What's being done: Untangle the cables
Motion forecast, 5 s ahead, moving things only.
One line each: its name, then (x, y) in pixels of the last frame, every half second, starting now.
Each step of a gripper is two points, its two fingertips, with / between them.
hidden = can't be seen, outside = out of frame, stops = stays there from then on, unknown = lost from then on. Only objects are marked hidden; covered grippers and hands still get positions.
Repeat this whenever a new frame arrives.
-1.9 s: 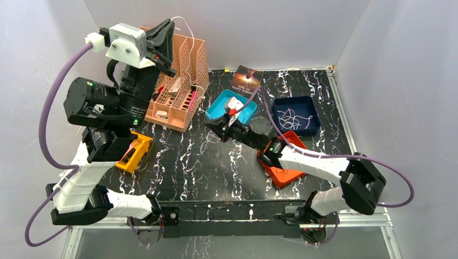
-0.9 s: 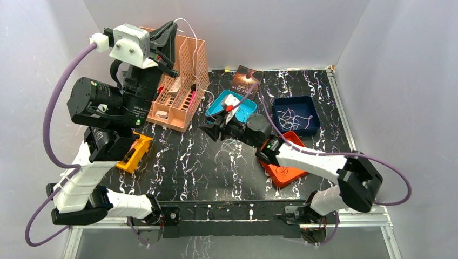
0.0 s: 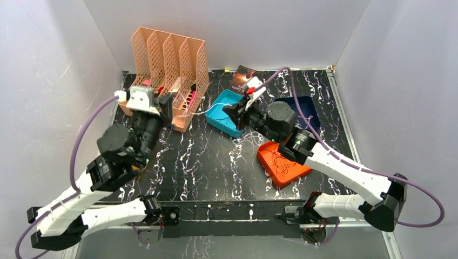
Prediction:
white cable: (228, 119) (230, 134) (252, 125) (273, 114) (295, 104) (295, 106) (294, 109) (293, 109) (292, 111) (291, 113) (291, 116)
robot's left gripper: (173, 93)/(174, 93) (205, 132)/(206, 132) (224, 136)/(234, 139) (209, 117)/(221, 118) (206, 98)/(219, 99) (204, 104)/(217, 105) stops
robot's right gripper: (223, 108)/(223, 108) (236, 100)/(236, 100) (250, 89)/(250, 89) (280, 69)/(280, 69) (304, 63)/(304, 63) (310, 66)/(310, 66) (305, 76)/(305, 76) (293, 77)/(293, 77) (288, 80)/(288, 80) (291, 85)/(291, 85) (296, 104)/(296, 104)

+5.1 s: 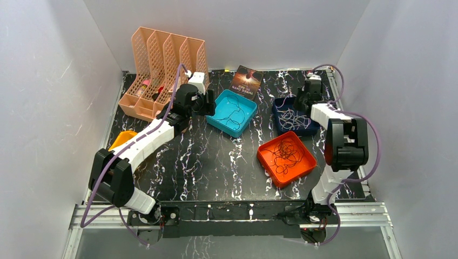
robot's right gripper: (296, 105)/(296, 105) (295, 114)/(296, 114) (299, 103)/(306, 105) (299, 99)/(307, 101) (295, 107)/(300, 108) (300, 106)/(300, 106) (299, 114)/(299, 114) (298, 119)/(298, 119) (295, 110)/(301, 112) (299, 92)/(311, 96) (275, 95)/(292, 96)

